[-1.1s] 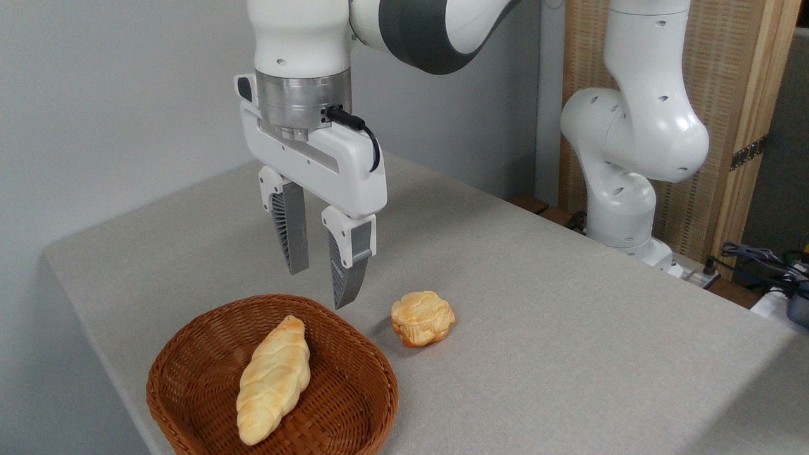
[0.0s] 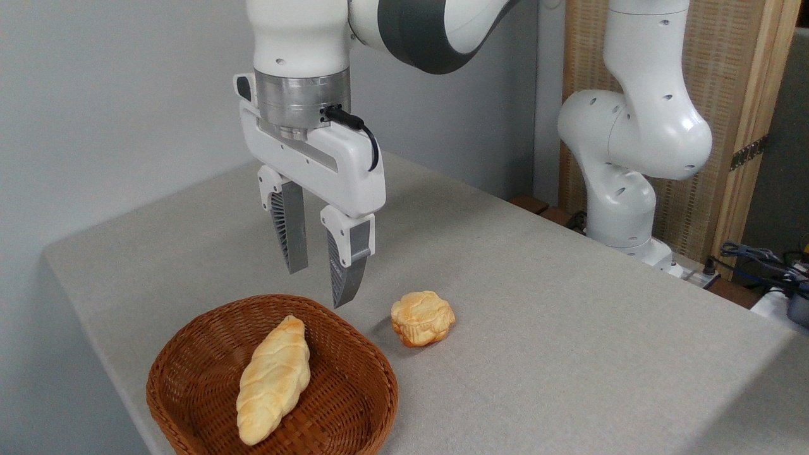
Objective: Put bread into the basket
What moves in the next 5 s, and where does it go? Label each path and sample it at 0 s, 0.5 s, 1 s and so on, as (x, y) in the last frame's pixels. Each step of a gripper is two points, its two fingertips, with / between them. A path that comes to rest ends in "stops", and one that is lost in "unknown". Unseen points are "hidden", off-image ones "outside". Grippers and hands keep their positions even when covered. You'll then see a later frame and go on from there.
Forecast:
round golden bread roll: (422, 318) (422, 318) (422, 318) (423, 319) (423, 319) (424, 320) (424, 321) (407, 319) (336, 304) (296, 331) (313, 396)
robot gripper: (297, 270)/(343, 306) (318, 279)/(363, 313) (338, 288)/(383, 320) (364, 296)/(404, 326) (391, 304)/(426, 333) (412, 311)/(443, 338) (413, 312)/(440, 334) (398, 309)/(420, 326) (326, 293)/(351, 311) (289, 322)/(313, 346) (276, 313)/(309, 350)

